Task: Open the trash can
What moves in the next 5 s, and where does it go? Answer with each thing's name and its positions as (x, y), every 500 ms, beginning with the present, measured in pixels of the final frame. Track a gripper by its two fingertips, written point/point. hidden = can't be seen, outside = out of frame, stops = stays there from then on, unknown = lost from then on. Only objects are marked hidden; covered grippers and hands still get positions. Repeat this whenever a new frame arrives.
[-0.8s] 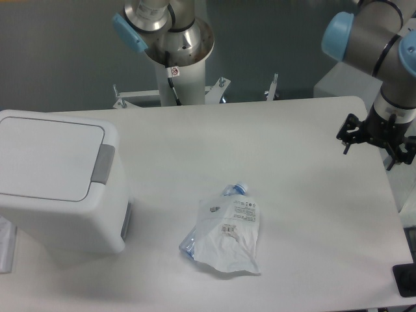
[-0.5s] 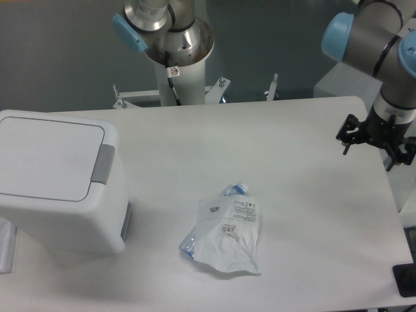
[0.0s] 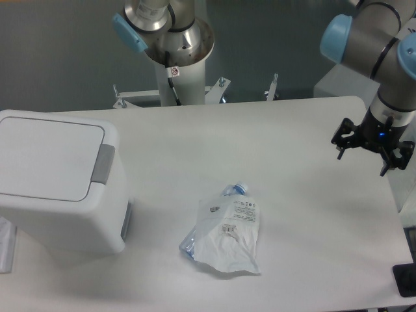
white trash can lid: (47, 158) (47, 158) (47, 158) (47, 158) (47, 158) (47, 158) (47, 158) (47, 158) (17, 135) (2, 128) (2, 131)
gripper: (381, 172)/(341, 157) (376, 181)/(334, 172) (361, 179)/(318, 171) (310, 182)/(266, 172) (215, 198)/(168, 185) (172, 187)/(123, 172) (151, 186)/(104, 169) (146, 172)/(100, 154) (159, 180)/(113, 165) (159, 180)/(113, 165) (188, 183)/(138, 171)

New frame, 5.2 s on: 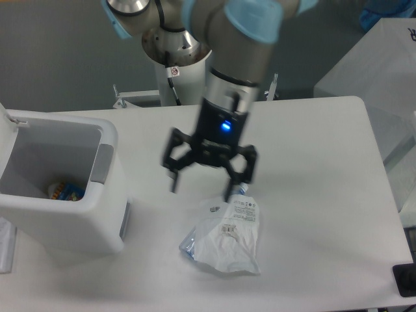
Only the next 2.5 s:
gripper: (215, 193)/(167, 183) (300, 225)/(254, 222) (305, 228)/(261, 218) (287, 229)/(247, 214) (310, 211)/(272, 196) (325, 198)/(287, 182)

